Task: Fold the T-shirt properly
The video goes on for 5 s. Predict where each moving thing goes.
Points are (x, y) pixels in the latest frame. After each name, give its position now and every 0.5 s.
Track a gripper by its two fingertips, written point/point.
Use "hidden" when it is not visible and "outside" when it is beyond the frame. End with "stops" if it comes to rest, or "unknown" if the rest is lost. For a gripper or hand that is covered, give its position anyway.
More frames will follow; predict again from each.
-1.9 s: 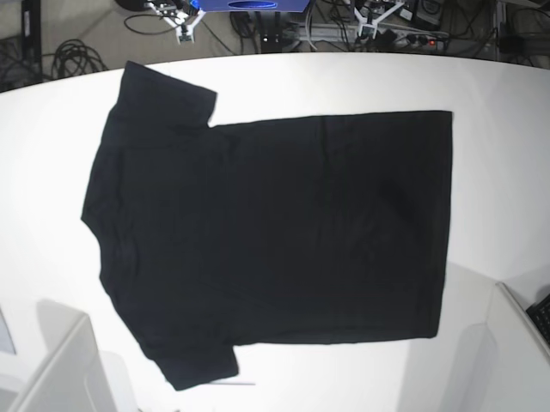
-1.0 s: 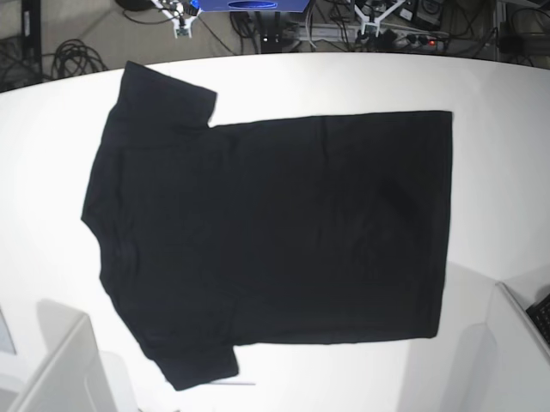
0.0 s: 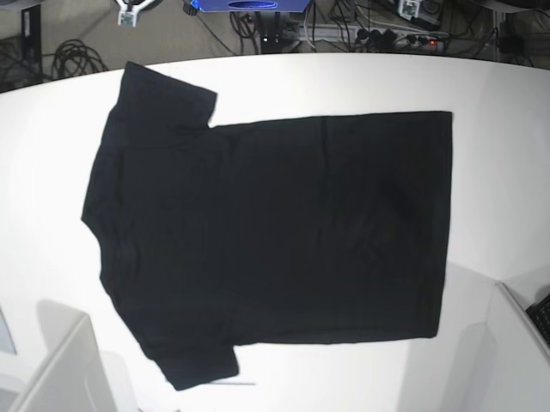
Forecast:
black T-shirt: (263, 227) (263, 227) (263, 227) (263, 227) (263, 227) (263, 227) (264, 227) (264, 227) (264, 227) (262, 217) (261, 203)
robot's left gripper: (404, 7)/(404, 7) (465, 42)/(465, 42) (484, 78)/(483, 78) (492, 80)/(475, 80) (491, 83)/(473, 84) (483, 95)/(447, 99) (476, 97)/(448, 110) (464, 120)/(438, 135) (437, 127)/(432, 130) (438, 114)/(437, 114) (434, 87)/(433, 87)
robot's right gripper: (142, 4)/(142, 4) (88, 39)/(88, 39) (104, 86)/(99, 82) (128, 116)/(121, 109) (109, 110)/(97, 91) (136, 113)/(124, 100) (136, 104)/(136, 104) (137, 106)/(136, 105) (135, 108)/(135, 107) (111, 99)/(110, 99) (111, 89)/(110, 88)

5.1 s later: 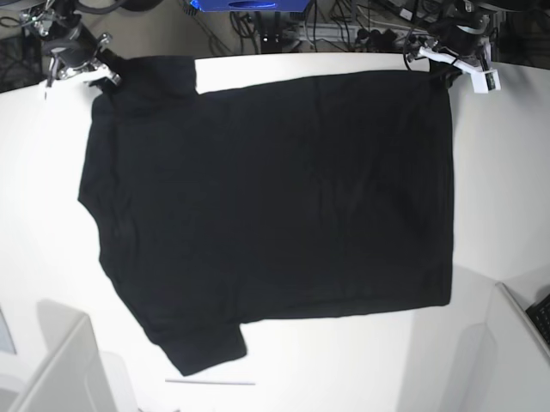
black T-shirt: (261, 200) (262, 207) (263, 219) (265, 239) stops
robot's left gripper: (434, 91)/(434, 91) (437, 131)/(436, 131) (439, 160)/(439, 161) (442, 180)/(441, 180) (447, 190)/(446, 191) (455, 195)/(454, 196) (454, 200)/(454, 200) (477, 196)/(449, 215) (499, 149)/(475, 174) (480, 142)/(461, 169) (465, 170)/(445, 196)
robot's right gripper: (110, 95)/(109, 95) (118, 140)/(117, 139) (118, 183)/(117, 182) (106, 208)/(105, 208) (116, 227)/(116, 226) (127, 237)/(126, 236) (133, 242)/(132, 241) (110, 252)/(99, 237) (110, 193)/(98, 170) (100, 170)/(91, 145) (90, 189)/(84, 163)

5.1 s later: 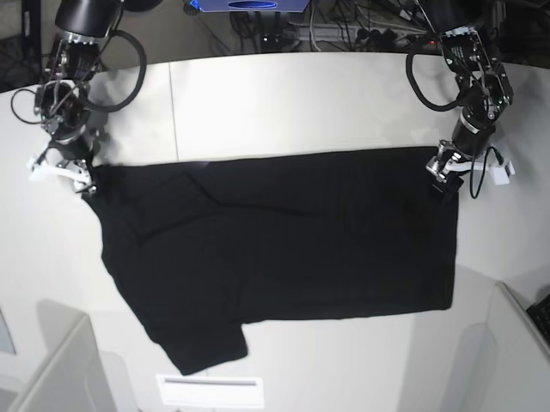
black T-shirt: (266, 244) (266, 244) (268, 236) (272, 207) (267, 180) (269, 167) (269, 162) stops
robot's left gripper: (457, 174)/(436, 199) (443, 181)/(442, 183) (452, 174)/(450, 175) (456, 147)/(454, 148) (454, 126)/(453, 127) (454, 104)/(452, 105) (467, 98)/(440, 111) (511, 137)/(477, 155) (502, 160)/(502, 160) (502, 157)/(502, 157) (509, 149)/(509, 150)
robot's right gripper: (93, 192)/(85, 166) (92, 195)/(87, 175) (103, 182)/(102, 181) (102, 143)/(101, 142) (86, 112)/(85, 111) (91, 92)/(90, 90) (85, 105)/(78, 90) (63, 165)/(53, 152) (107, 242)/(94, 229) (133, 287)/(107, 271) (155, 286)/(128, 274)

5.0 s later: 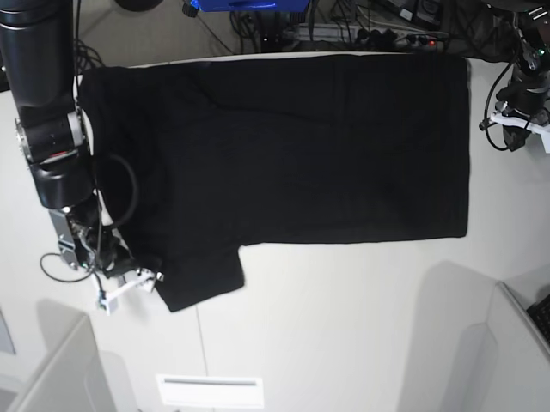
black T-shirt: (270, 161) (270, 161) (270, 161) (270, 161) (270, 161) (269, 162) (269, 162) (269, 157) (266, 142) (264, 128) (265, 123)
robot's left gripper: (509, 149)/(509, 150) (514, 157)/(506, 161) (520, 199)/(490, 216) (482, 234)/(451, 247) (471, 234)/(449, 242) (457, 236)/(455, 236) (458, 249)/(457, 249) (466, 235)/(464, 235) (463, 198)/(462, 198) (480, 172)/(479, 172) (475, 162)/(474, 162)
robot's right gripper: (155, 286)/(128, 274) (164, 281)/(143, 278) (154, 279)/(153, 279) (154, 279)/(153, 279) (154, 278)/(153, 278) (154, 279)/(154, 278) (142, 281)/(141, 280) (132, 270)/(131, 270) (117, 250)/(116, 250) (99, 224)/(99, 223) (84, 200)/(84, 200)

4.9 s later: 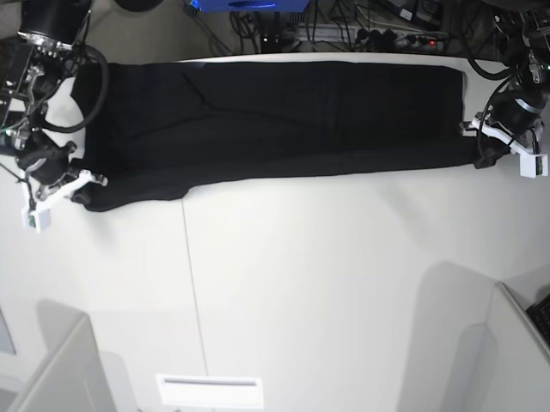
black T-shirt: (265, 124) (267, 119) (268, 117) (271, 114) (272, 113) (271, 113) (271, 114) (271, 115) (270, 121) (267, 149) (266, 159)
robot's left gripper: (476, 167)/(475, 167) (474, 156)/(473, 156) (473, 146)/(472, 146) (477, 135)/(475, 135) (477, 135)/(476, 135) (491, 129)/(457, 131) (430, 132)/(430, 132) (431, 131)/(431, 131) (427, 130)/(427, 130) (435, 186)/(435, 186) (473, 166)/(473, 166)
robot's right gripper: (85, 207)/(85, 206) (82, 172)/(81, 172) (88, 146)/(87, 145) (100, 119)/(100, 119) (103, 112)/(102, 112) (98, 125)/(86, 120) (94, 168)/(94, 168) (83, 180)/(83, 180) (107, 146)/(107, 146) (108, 185)/(108, 185) (121, 191)/(121, 191)

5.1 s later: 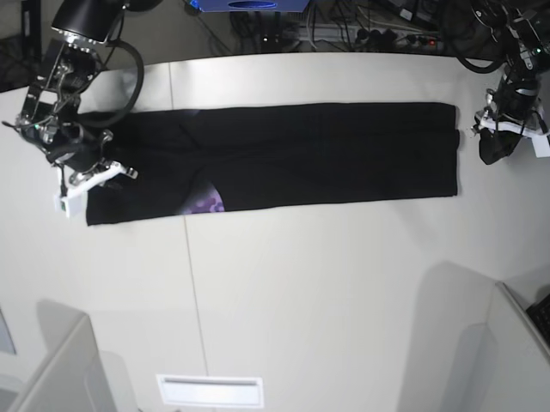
black T-shirt: (266, 159) (266, 159) (268, 159) (287, 157) (300, 156) (282, 157) (273, 158) (270, 158) (263, 159) stops
robot's left gripper: (494, 159)/(485, 164) (471, 147)/(444, 162) (446, 151)/(429, 160) (460, 149)/(458, 151) (483, 157)/(480, 158) (414, 160)/(411, 160) (369, 153)/(366, 153) (358, 162)/(355, 162) (320, 167)/(316, 166) (317, 164)/(313, 163) (327, 174)/(292, 167)
robot's right gripper: (122, 191)/(122, 190) (122, 188)/(122, 188) (122, 182)/(122, 182) stops

